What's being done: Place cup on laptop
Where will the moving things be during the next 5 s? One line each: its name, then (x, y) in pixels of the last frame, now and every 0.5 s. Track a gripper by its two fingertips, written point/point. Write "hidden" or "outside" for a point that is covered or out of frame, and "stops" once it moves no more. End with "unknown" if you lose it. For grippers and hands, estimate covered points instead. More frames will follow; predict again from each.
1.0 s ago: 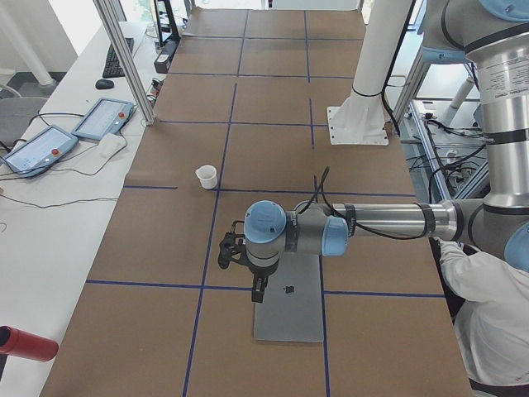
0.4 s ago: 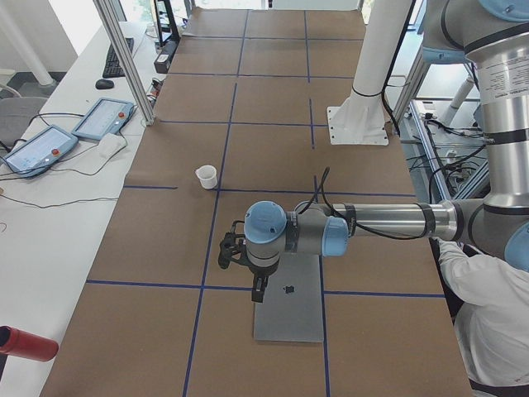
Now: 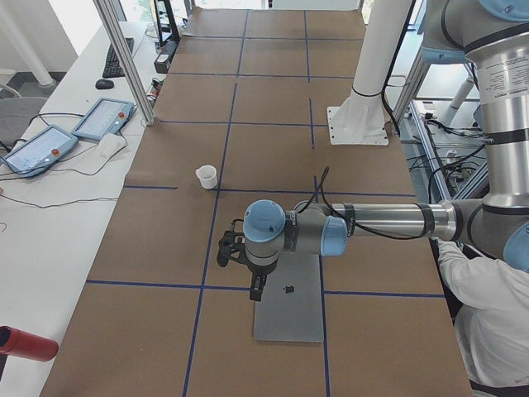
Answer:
white cup with handle: (207, 176) hidden (207, 176) (207, 176) (207, 176) (206, 176) (202, 174) (198, 172) (211, 193) (251, 246) (272, 268)
black two-finger gripper: (255, 300)/(257, 291) (213, 252)/(215, 244) (191, 196)/(195, 190) (187, 181)/(189, 175) (184, 170)/(186, 165) (191, 181)/(192, 175) (187, 178)/(188, 174) (183, 176)/(184, 173) (196, 197)/(197, 194) (235, 250)/(236, 247) (255, 271)/(256, 268)

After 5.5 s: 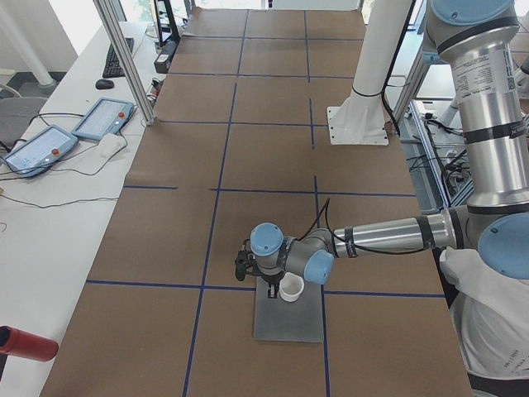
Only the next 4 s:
black two-finger gripper: (274, 290)/(274, 287) (268, 299)/(268, 292) (261, 305)/(262, 295) (254, 306)/(255, 295) (247, 306)/(249, 296) (243, 305)/(245, 295) (241, 303)/(244, 293) stops

